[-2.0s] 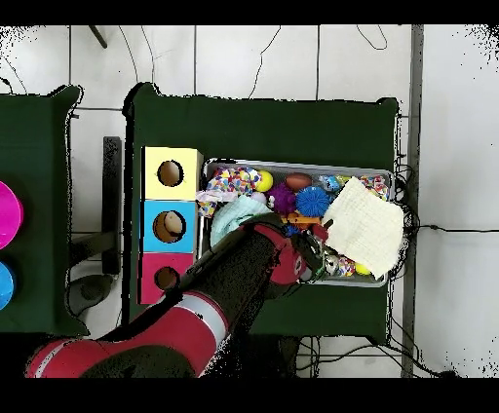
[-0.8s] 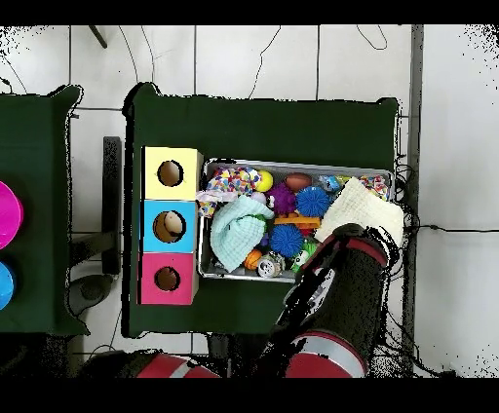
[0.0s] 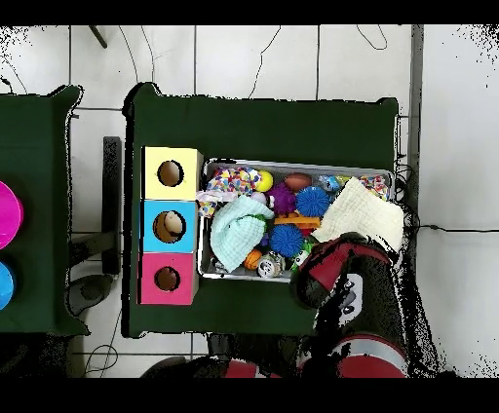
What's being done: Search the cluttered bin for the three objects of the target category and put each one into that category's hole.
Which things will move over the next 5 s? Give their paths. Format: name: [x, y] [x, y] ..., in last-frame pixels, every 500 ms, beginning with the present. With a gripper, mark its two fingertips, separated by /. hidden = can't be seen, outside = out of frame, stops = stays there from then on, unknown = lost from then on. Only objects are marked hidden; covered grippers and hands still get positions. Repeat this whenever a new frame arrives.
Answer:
gripper: [337, 240]/[352, 237] [323, 238]/[337, 233] [321, 233]/[321, 233] [320, 235]/[320, 235] [323, 237]/[323, 237] [333, 244]/[333, 244] [342, 251]/[342, 251] [349, 251]/[359, 242] [346, 252]/[356, 243] [334, 244]/[346, 238] [333, 236]/[335, 235]

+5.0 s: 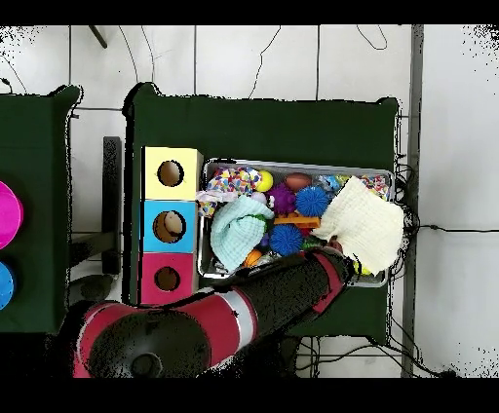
cream cloth: [363, 225] [363, 225] [362, 228] [364, 228] [368, 229] [369, 229] [367, 230] [363, 231] [342, 235] [317, 243] [294, 248]
gripper: [334, 236]/[335, 236] [335, 239]/[335, 239] [333, 247]/[333, 247] [351, 248]/[351, 248] [362, 246]/[362, 246] [361, 241]/[361, 241] [360, 240]/[360, 240] [336, 241]/[336, 241] [310, 247]/[310, 247] [288, 259]/[288, 259] [263, 266]/[263, 266]

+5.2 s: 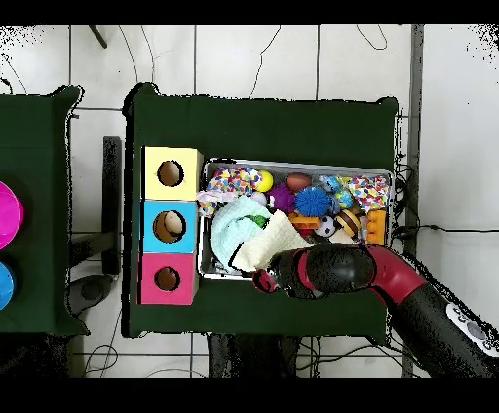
cream cloth: [282, 249] [256, 256] [239, 258] [221, 254] [215, 245] [217, 240] [215, 238] [209, 235] [203, 233] [202, 235] [206, 233]
gripper: [249, 270]/[249, 270] [232, 278]/[232, 278] [220, 282]/[220, 282] [211, 268]/[211, 268] [211, 248]/[212, 248] [216, 242]/[216, 242] [216, 238]/[216, 238] [207, 236]/[207, 236] [190, 238]/[190, 238] [182, 246]/[182, 246] [197, 242]/[197, 242]

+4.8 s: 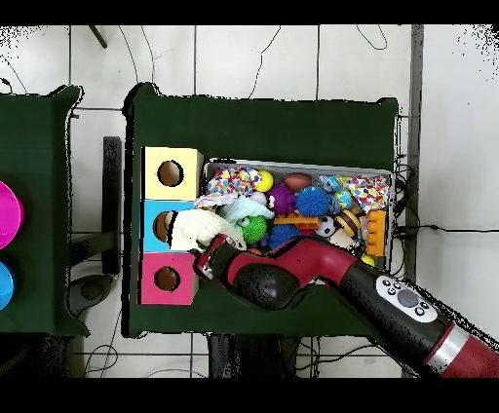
cream cloth: [205, 234] [210, 230] [214, 230] [220, 233] [221, 234] [221, 234] [225, 233] [231, 233] [233, 232] stops
gripper: [194, 243]/[194, 243] [204, 237]/[204, 236] [216, 234]/[216, 234] [230, 235]/[230, 235] [235, 232]/[235, 232] [233, 226]/[233, 226] [245, 221]/[245, 221] [257, 223]/[257, 223] [255, 232]/[263, 219] [255, 231]/[263, 219] [268, 221]/[280, 211]

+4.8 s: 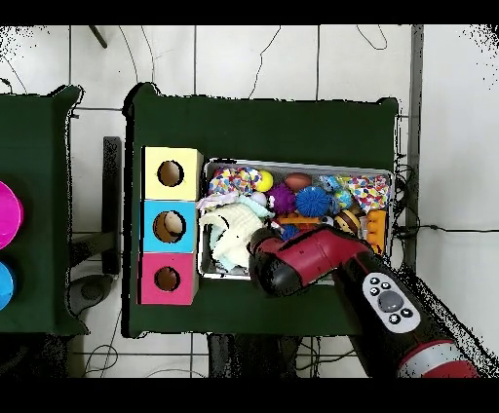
gripper: [257, 229]/[266, 217] [281, 217]/[294, 208] [274, 210]/[287, 200] [265, 208]/[277, 197] [282, 214]/[294, 204] [301, 224]/[314, 215] [315, 235]/[329, 228] [314, 244]/[328, 237] [299, 251]/[313, 245] [295, 252]/[309, 246] [284, 250]/[296, 243]

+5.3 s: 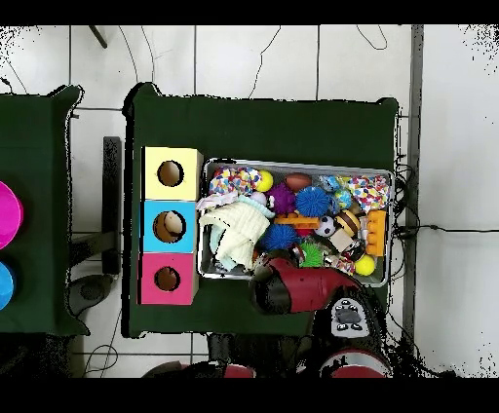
gripper: [283, 249]/[295, 242] [288, 249]/[301, 243] [292, 248]/[305, 242] [292, 238]/[306, 232] [290, 229]/[304, 224] [289, 221]/[302, 215] [289, 213]/[302, 206] [295, 207]/[308, 198] [294, 205]/[304, 195] [294, 205]/[303, 195] [301, 210]/[309, 199]

